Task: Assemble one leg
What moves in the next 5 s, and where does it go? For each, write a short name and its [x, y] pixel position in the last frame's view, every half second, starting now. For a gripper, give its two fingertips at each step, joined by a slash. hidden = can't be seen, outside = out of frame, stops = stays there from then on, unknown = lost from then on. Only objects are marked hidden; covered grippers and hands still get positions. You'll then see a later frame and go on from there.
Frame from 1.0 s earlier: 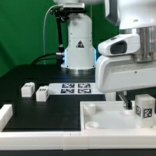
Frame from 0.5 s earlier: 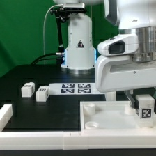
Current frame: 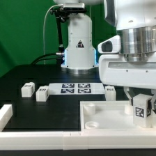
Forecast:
gripper: [137, 106]/[149, 107] [142, 105]/[149, 108] [140, 103]/[155, 110] [133, 105]/outside [131, 108]/outside [137, 108]/[154, 105] [137, 107]/[151, 106] [137, 105]/[149, 108] [138, 104]/[147, 107] [130, 104]/outside [130, 105]/outside

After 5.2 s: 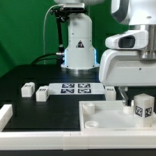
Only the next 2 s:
white table leg with tags: [144, 111] [144, 111] [144, 111] [133, 110] [124, 110]
white square tabletop: [117, 118] [117, 118] [116, 117] [108, 115] [102, 113]
gripper: [130, 105]/outside [134, 106]/[153, 104] [138, 105]/[150, 105] [131, 104]/[144, 106] [119, 102]/[131, 107]

